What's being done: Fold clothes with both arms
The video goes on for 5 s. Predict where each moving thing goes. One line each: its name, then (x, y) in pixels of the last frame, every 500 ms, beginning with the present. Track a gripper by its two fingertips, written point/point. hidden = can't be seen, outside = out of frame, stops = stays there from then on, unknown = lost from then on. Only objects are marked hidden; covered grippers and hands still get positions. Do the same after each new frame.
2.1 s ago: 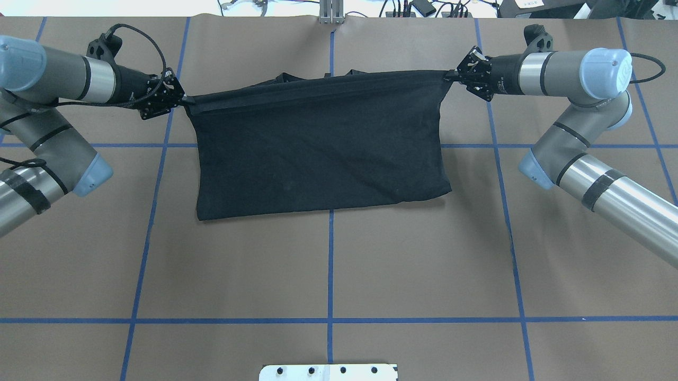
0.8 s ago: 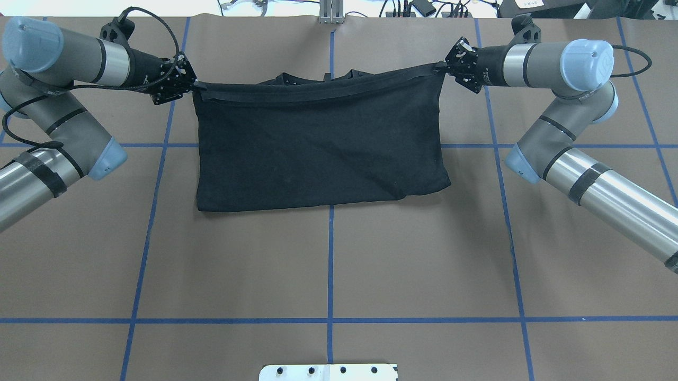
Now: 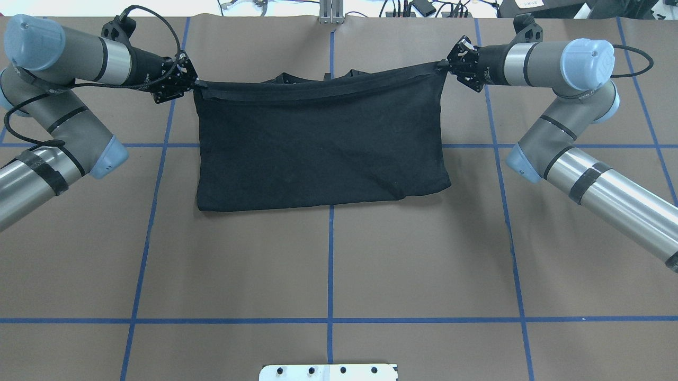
robot's left gripper: (205, 88)/(206, 87) (200, 90)/(208, 80) (179, 84)/(199, 58) (176, 78)/(197, 49) stops
robot's right gripper: (439, 65)/(439, 66) (430, 50)/(440, 69) (426, 45)/(443, 76) (426, 66)/(446, 98) (424, 110)/(448, 139) (415, 137)/(446, 162) (423, 159)/(457, 173) (411, 174)/(446, 186) (416, 176)/(451, 187) (427, 183)/(442, 188) (434, 195)/(436, 195)

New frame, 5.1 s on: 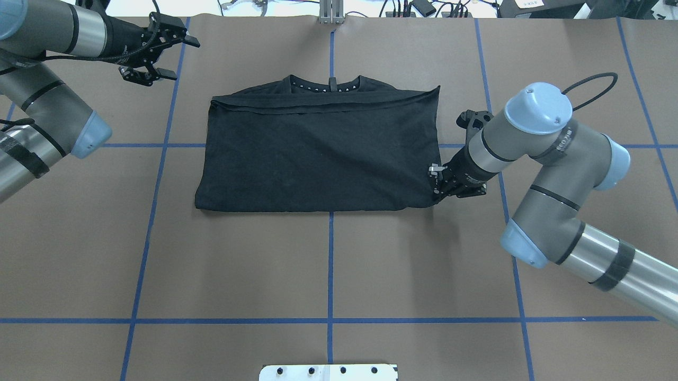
black t-shirt: (322, 148) (322, 170) (318, 204) (313, 230) stops
robot's left gripper: (177, 75)/(198, 45) (177, 74)/(198, 45) (177, 75)/(198, 45) (177, 75)/(198, 45) (179, 74)/(200, 45) (178, 105)/(200, 78) (192, 155)/(217, 133) (177, 167)/(203, 148) (178, 171)/(203, 153) (186, 172)/(206, 159) (186, 174)/(206, 161)
robot's right gripper: (435, 203)/(436, 203) (413, 257)/(415, 258) (349, 326)/(351, 327) (327, 347)/(330, 347) (321, 315)/(354, 321) (350, 232)/(392, 249) (370, 194)/(410, 213) (373, 187)/(412, 207) (378, 181)/(417, 200) (382, 176)/(421, 195) (383, 173)/(422, 193)

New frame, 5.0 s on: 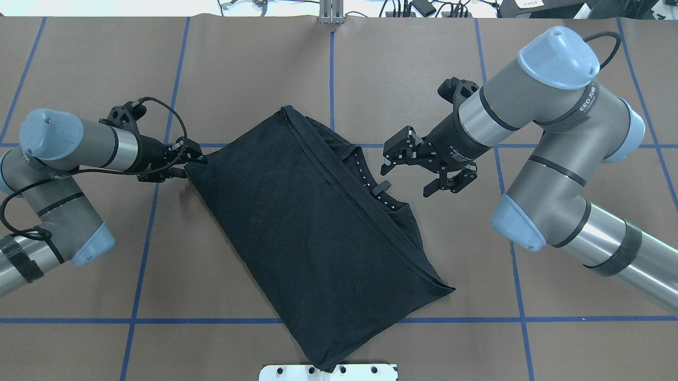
black t-shirt: (314, 234) (314, 234) (315, 234) (321, 233) (327, 224) (329, 202) (326, 180) stops
robot's left gripper: (186, 174)/(206, 161) (190, 172)/(205, 163) (203, 165)/(204, 165) (225, 146)/(225, 145) (253, 110)/(254, 110) (288, 72)/(289, 72) (283, 50)/(284, 49) (275, 45)/(280, 41) (255, 40)/(282, 20) (218, 55)/(246, 36) (194, 67)/(222, 50)
robot's right gripper: (383, 173)/(422, 193) (385, 172)/(424, 192) (385, 170)/(424, 190) (386, 167)/(425, 188) (388, 163)/(427, 184) (392, 160)/(431, 181) (395, 157)/(433, 178) (396, 156)/(435, 178) (387, 158)/(425, 177) (358, 187)/(397, 202) (350, 230)/(390, 236)

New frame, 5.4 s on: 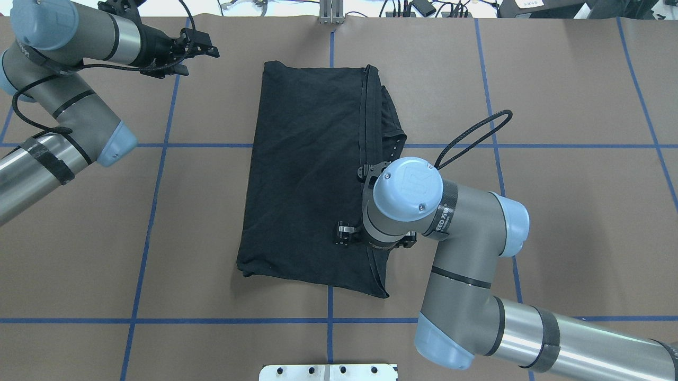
robot's right gripper: (346, 243)/(388, 246) (359, 254)/(385, 252) (362, 262)/(380, 259) (366, 263)/(383, 259) (372, 257)/(390, 252) (379, 248)/(396, 244) (373, 252)/(393, 247) (364, 272)/(388, 265) (377, 261)/(393, 257) (383, 257)/(399, 253) (400, 252)/(416, 247)

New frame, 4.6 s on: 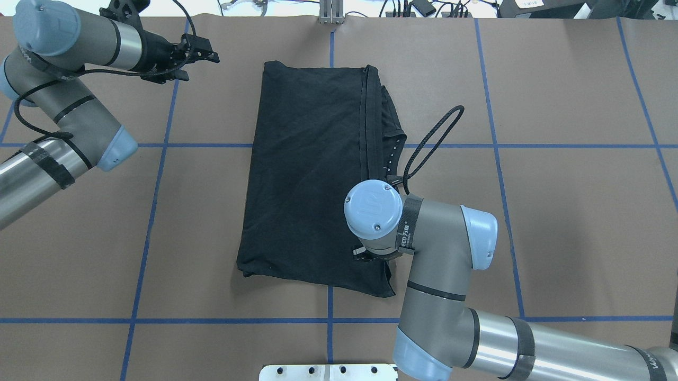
robot's right gripper: (385, 256)/(401, 252) (403, 251)/(419, 247) (404, 251)/(422, 245) (378, 246)/(396, 240) (370, 241)/(388, 235) (380, 227)/(396, 221) (399, 221)/(416, 214) (413, 218)/(430, 211) (395, 214)/(412, 207) (371, 208)/(389, 202) (372, 198)/(389, 191)

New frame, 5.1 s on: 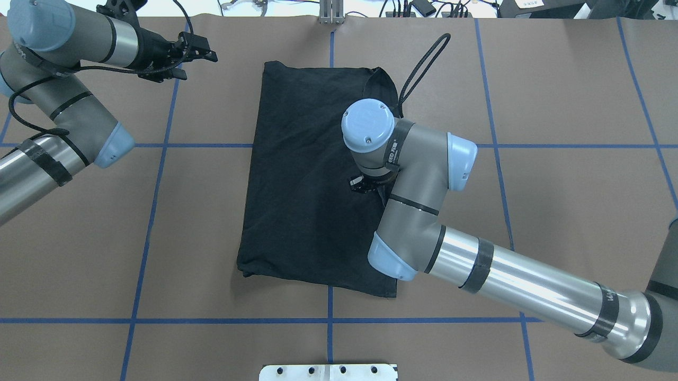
robot's left gripper: (187, 75)/(215, 59) (187, 76)/(216, 60) (188, 75)/(216, 59) (189, 74)/(217, 58) (192, 71)/(220, 54) (188, 78)/(216, 62) (187, 83)/(215, 67) (178, 93)/(205, 78) stops
robot's right gripper: (376, 192)/(392, 186) (394, 182)/(411, 175) (422, 176)/(439, 168) (419, 166)/(442, 158) (381, 176)/(407, 176) (370, 189)/(397, 197) (358, 192)/(392, 209) (340, 225)/(372, 244) (356, 241)/(387, 260) (354, 257)/(386, 275) (356, 262)/(388, 280)

